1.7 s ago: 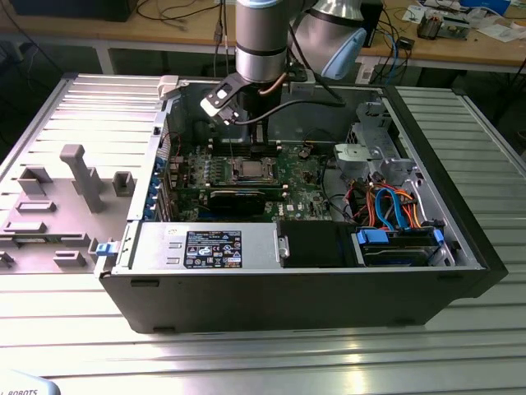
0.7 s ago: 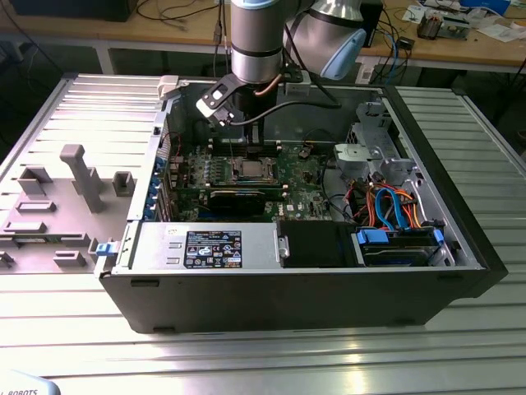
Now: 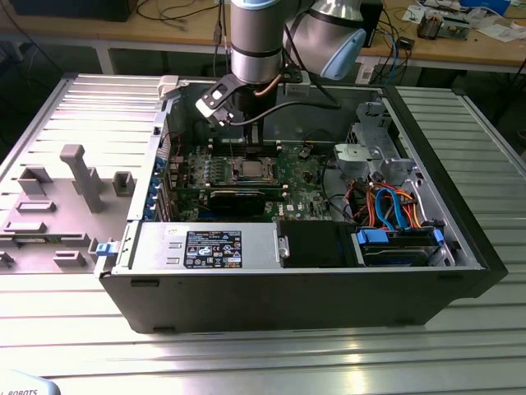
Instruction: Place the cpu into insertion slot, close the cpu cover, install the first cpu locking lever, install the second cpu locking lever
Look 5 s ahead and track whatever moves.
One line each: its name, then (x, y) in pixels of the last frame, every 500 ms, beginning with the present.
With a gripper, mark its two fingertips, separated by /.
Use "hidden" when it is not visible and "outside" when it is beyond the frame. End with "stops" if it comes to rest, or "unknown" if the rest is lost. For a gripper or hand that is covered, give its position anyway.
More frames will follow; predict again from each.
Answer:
gripper: (251, 158)/(251, 158) (249, 159)/(249, 159) (246, 159)/(246, 159) (243, 163)/(243, 163) (241, 166)/(241, 166) (241, 168)/(241, 168) (241, 166)/(241, 166) (244, 166)/(244, 166) (250, 166)/(250, 166) stops

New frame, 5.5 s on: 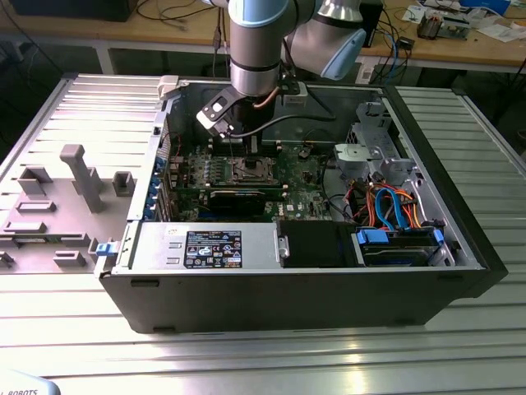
gripper: (250, 166)/(250, 166) (251, 163)/(250, 163) (251, 156)/(251, 156) (251, 151)/(251, 151) stops

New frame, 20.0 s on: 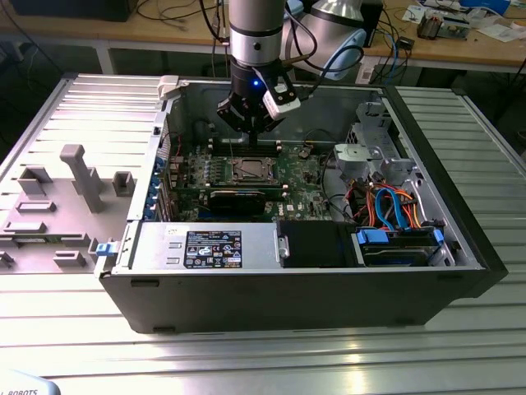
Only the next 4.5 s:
gripper: (253, 146)/(253, 146) (251, 146)/(251, 146) (251, 146)/(251, 146) (251, 146)/(251, 146) (249, 146)/(249, 146) (246, 146)/(245, 146) (241, 146)/(241, 146) stops

